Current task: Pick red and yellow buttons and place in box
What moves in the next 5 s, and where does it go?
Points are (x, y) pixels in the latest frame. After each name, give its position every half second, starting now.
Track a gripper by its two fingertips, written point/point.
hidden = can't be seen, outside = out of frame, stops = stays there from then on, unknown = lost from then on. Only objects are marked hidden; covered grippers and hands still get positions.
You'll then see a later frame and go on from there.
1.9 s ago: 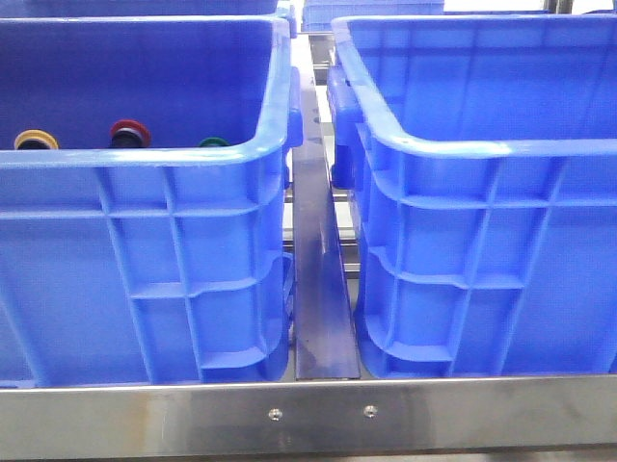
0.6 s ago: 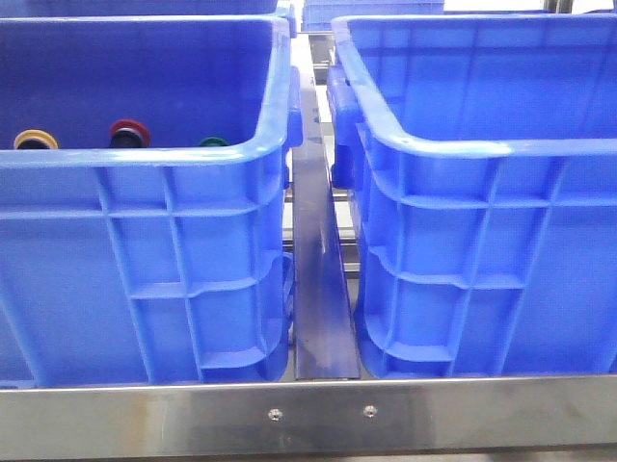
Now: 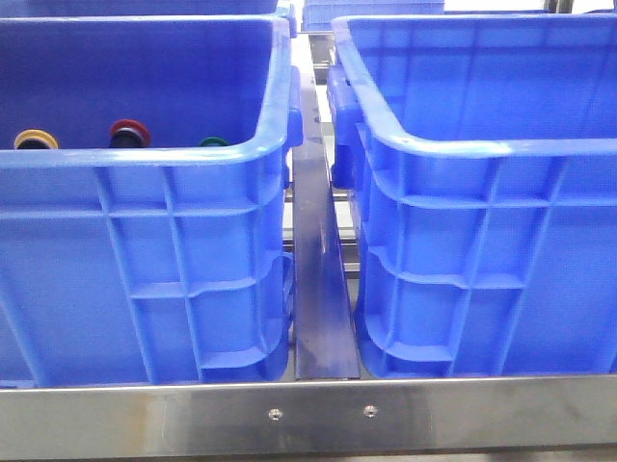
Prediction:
red push button: (128, 139) (128, 139) (128, 139) (128, 139) hidden (133, 140) (138, 46) hidden hidden hidden hidden
left gripper: outside outside (32, 77)/(121, 66) (77, 131)/(154, 132) (88, 160)/(141, 160) (98, 164)/(137, 163) (111, 70)/(141, 68) outside outside outside outside

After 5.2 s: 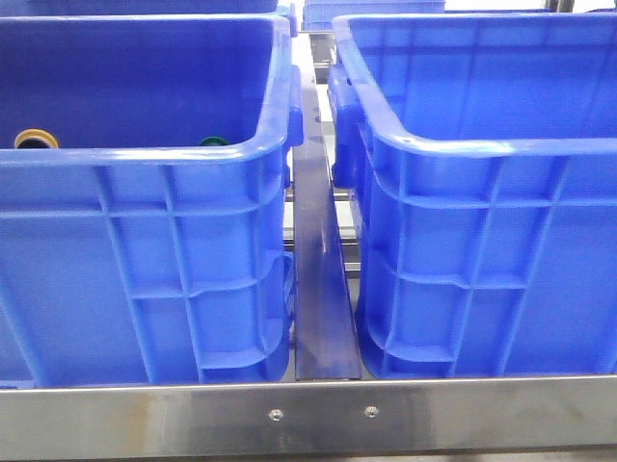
red push button: hidden hidden hidden hidden hidden hidden hidden hidden (566, 67) (521, 126) (507, 135)
right gripper: outside outside outside outside outside outside outside outside (511, 91)/(550, 91) (486, 112)/(527, 112) (471, 115)/(520, 114)

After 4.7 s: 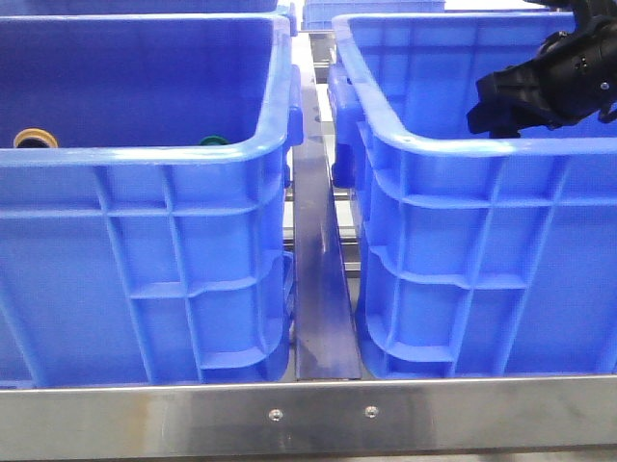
yellow push button: (36, 144) (36, 144) (36, 144) (36, 144) (36, 144) (36, 144) (36, 144) (36, 144) (37, 145) (42, 146) (51, 128)
left gripper: outside outside outside outside outside outside outside (0, 77)/(48, 72) (1, 122)/(52, 121) (2, 150)/(46, 149) (9, 154)/(45, 153)
right gripper: (469, 126)/(511, 126) (471, 108)/(526, 105) (473, 90)/(542, 85) outside outside outside outside outside outside outside outside

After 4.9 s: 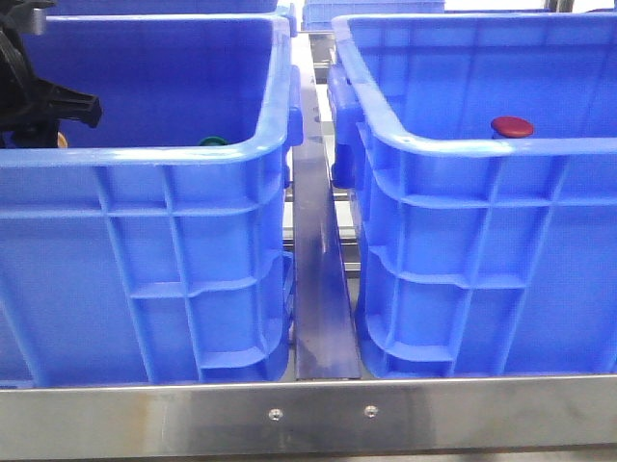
yellow push button: (45, 146) (74, 54) hidden hidden hidden hidden hidden hidden hidden hidden hidden
left gripper: (4, 172)/(41, 171) (27, 79)/(57, 81) outside outside outside outside outside outside outside outside outside

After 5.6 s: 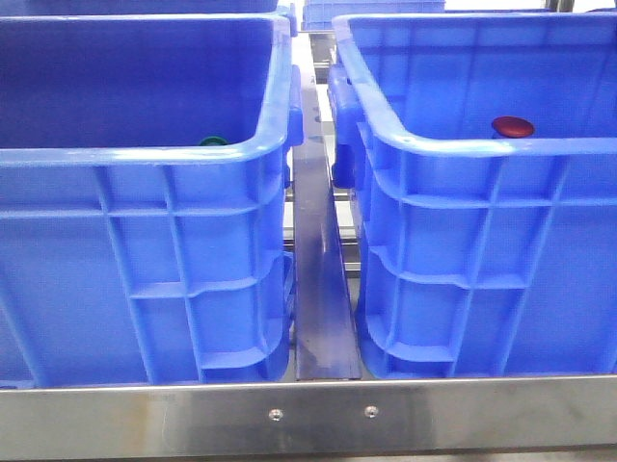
right gripper: outside (585, 110)/(615, 110) (575, 122)/(615, 123) (580, 97)/(615, 95) outside outside outside outside outside outside outside

